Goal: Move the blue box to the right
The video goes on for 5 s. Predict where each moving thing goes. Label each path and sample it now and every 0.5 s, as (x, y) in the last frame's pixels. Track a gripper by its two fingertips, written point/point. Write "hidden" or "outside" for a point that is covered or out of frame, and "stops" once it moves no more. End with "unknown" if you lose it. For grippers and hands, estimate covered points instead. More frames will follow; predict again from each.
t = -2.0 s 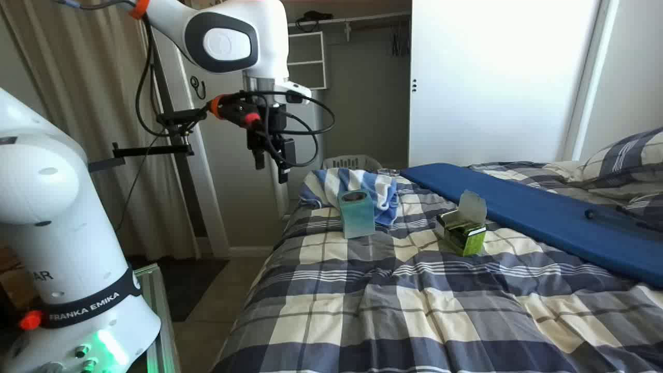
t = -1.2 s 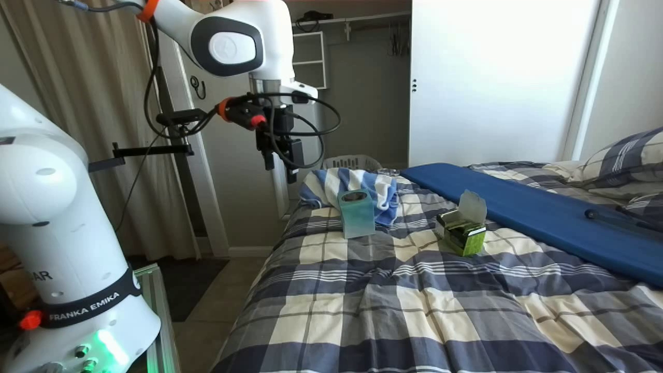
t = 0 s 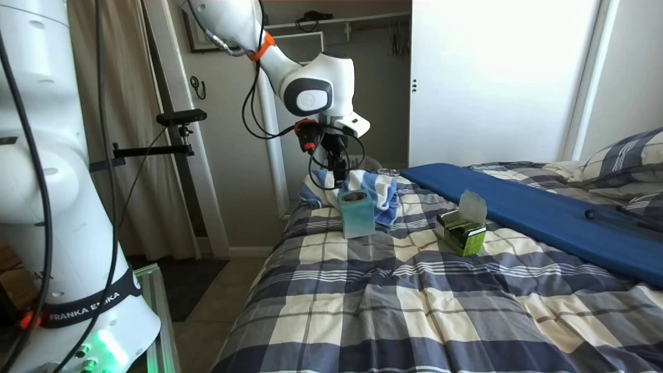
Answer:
light blue tissue box: (356, 213) (356, 213) (356, 213) (356, 213) (356, 213) (356, 213) (356, 212) (355, 209) (358, 216) (363, 228) (368, 240)
gripper: (338, 187)/(332, 171) (346, 197)/(340, 180) (346, 196)/(340, 180) (349, 207)/(344, 191) (359, 217)/(353, 200) (363, 219)/(357, 203) (363, 218)/(359, 209) (361, 217)/(361, 216) (357, 219)/(357, 218) (364, 251)/(364, 250) (362, 250)/(362, 250)

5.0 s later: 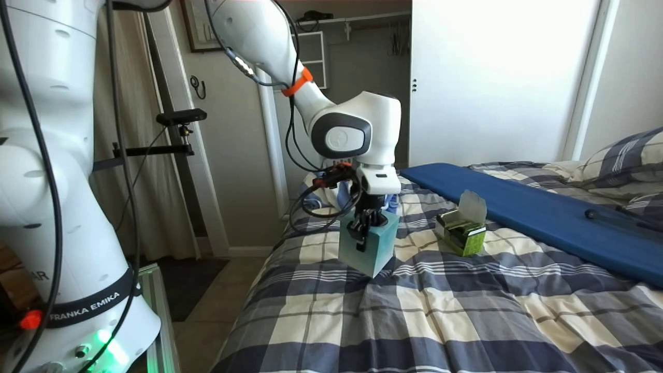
light blue tissue box: (368, 240) (412, 266) (489, 312) (564, 316) (564, 302) (565, 304) (566, 312) stops
gripper: (362, 250)/(362, 250) (396, 272)/(397, 271) (463, 335)/(465, 334) (541, 322)/(543, 321) (543, 297)/(544, 296) (543, 320)/(544, 319) (530, 317)/(547, 310) (528, 301)/(561, 284) (505, 268)/(524, 248) (450, 241)/(455, 224) (403, 246)/(398, 228)

